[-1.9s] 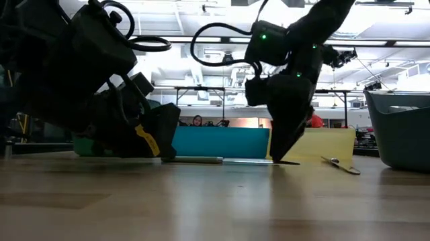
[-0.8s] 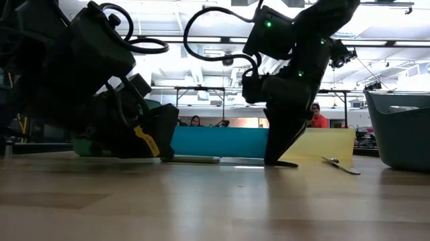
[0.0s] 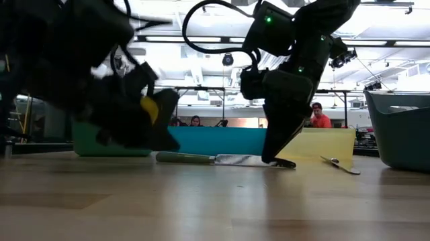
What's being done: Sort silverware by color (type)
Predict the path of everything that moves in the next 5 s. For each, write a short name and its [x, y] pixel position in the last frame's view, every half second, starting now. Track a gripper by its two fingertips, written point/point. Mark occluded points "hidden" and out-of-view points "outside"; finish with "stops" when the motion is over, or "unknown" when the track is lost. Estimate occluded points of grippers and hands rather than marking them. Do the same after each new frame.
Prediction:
green-handled table knife: [226, 160] [232, 159] [232, 159] [231, 160] [230, 161] [228, 161] [226, 161] [225, 151] [231, 108] [233, 41] [206, 26]
robot's left gripper: [177, 148]/[177, 148] [181, 54]/[181, 54] [147, 15]/[147, 15] [146, 18]/[146, 18] [146, 18]/[146, 18] [146, 18]/[146, 18] [146, 18]/[146, 18] [144, 16]/[144, 16] [138, 11]/[138, 11] [137, 12]/[137, 12] [145, 10]/[145, 10]
robot's right gripper: [274, 171]/[274, 171] [279, 160]/[279, 160] [277, 162]/[277, 162] [276, 164]/[276, 164] [274, 164]/[274, 164] [279, 174]/[279, 174] [281, 179]/[281, 179] [274, 151]/[274, 151] [273, 115]/[273, 115] [268, 37]/[268, 37] [237, 48]/[237, 48]

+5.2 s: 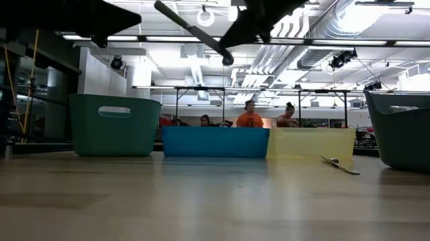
green-handled table knife: [193, 31] [205, 7] [202, 7] [276, 8] [384, 34] hidden hidden hidden hidden hidden hidden
robot's left gripper: [140, 16]/[140, 16] [134, 8]/[134, 8] [140, 15]/[140, 15] [141, 17]/[141, 17] [141, 16]/[141, 16] [141, 17]/[141, 17] [141, 17]/[141, 17] [141, 17]/[141, 17] [142, 20]/[142, 20] [142, 21]/[142, 21] [142, 23]/[142, 23]
robot's right gripper: [221, 46]/[221, 46] [217, 31]/[217, 31] [217, 29]/[217, 29] [290, 29]/[290, 29] outside outside outside outside outside outside [339, 96]/[340, 96]

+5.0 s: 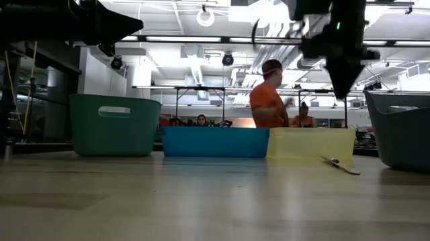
green-handled table knife: [340, 165] [340, 165] [340, 165] [341, 165] [333, 164] [321, 165] [308, 165] [290, 165] [255, 165] [216, 164] [215, 164]
robot's left gripper: [142, 23]/[142, 23] [142, 24]/[142, 24] [142, 23]/[142, 23] [142, 24]/[142, 24] [142, 24]/[142, 24] [142, 24]/[142, 24] [142, 24]/[142, 24] [142, 24]/[142, 24] [142, 25]/[142, 25] [144, 23]/[144, 23] [143, 94]/[143, 94]
robot's right gripper: [339, 96]/[340, 96] [340, 143]/[340, 143] [336, 153]/[336, 153] [335, 158]/[335, 158] [307, 163]/[307, 163] [281, 170]/[281, 170] [288, 131]/[288, 131] [348, 167]/[348, 167] [271, 168]/[271, 168] [243, 162]/[243, 162] [242, 161]/[242, 161]

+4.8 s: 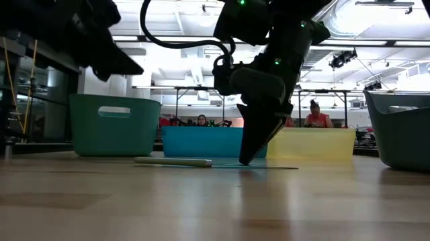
green-handled table knife: [215, 164] [214, 164] [212, 164] [211, 164] [211, 164] [211, 164] [213, 164] [216, 163] [217, 163] [220, 163] [228, 162]
robot's left gripper: [142, 69]/[142, 69] [145, 131]/[145, 131] [140, 153]/[140, 153] [139, 152]/[139, 152] [138, 151]/[138, 151] [136, 149]/[136, 149] [134, 156]/[134, 156] [134, 158]/[134, 158] [133, 160]/[133, 160] [143, 148]/[143, 148] [145, 163]/[145, 163]
robot's right gripper: [242, 161]/[242, 161] [241, 161]/[241, 161] [241, 160]/[241, 160] [239, 160]/[239, 160] [236, 116]/[237, 117] [236, 115]/[241, 117] [236, 115]/[241, 117] [247, 134]/[250, 138] [249, 156]/[252, 158] stops

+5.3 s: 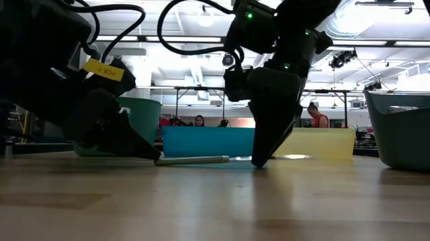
green-handled table knife: [234, 159] [241, 160] [232, 112] [224, 64] [207, 11] [206, 13] [207, 17] [204, 22] [255, 39] [411, 24] [423, 48]
robot's left gripper: [149, 168]/[149, 168] [148, 168]/[148, 168] [152, 57]/[152, 57] [137, 9]/[137, 9] [147, 4]/[147, 4] [148, 2]/[148, 2] [148, 2]/[148, 2] [148, 4]/[148, 4] stops
robot's right gripper: [259, 170]/[261, 171] [266, 176]/[266, 176] [269, 138]/[269, 138] [232, 79]/[232, 79] [206, 22]/[206, 22] [206, 24]/[206, 24] [206, 26]/[206, 26] [206, 27]/[206, 27] [251, 42]/[251, 42] outside outside

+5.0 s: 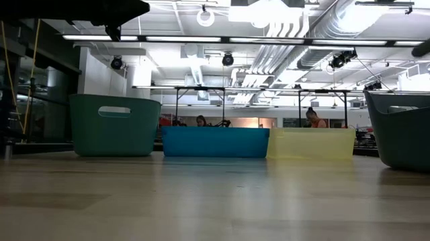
green-handled table knife: [423, 48] [426, 22] [428, 8] [428, 12] hidden hidden hidden hidden hidden hidden hidden
robot's left gripper: [148, 7]/[148, 7] [148, 7]/[148, 7] [148, 7]/[148, 7] [148, 7]/[148, 7] [149, 8]/[149, 8] [150, 15]/[150, 15] [149, 21]/[149, 21] [147, 19]/[147, 19] [146, 12]/[146, 12] [128, 16]/[128, 16] [98, 8]/[98, 8]
robot's right gripper: outside outside outside outside outside outside [303, 42]/[309, 44] [245, 64]/[246, 68] [220, 18]/[220, 19] [217, 25]/[217, 25] [217, 24]/[217, 24]

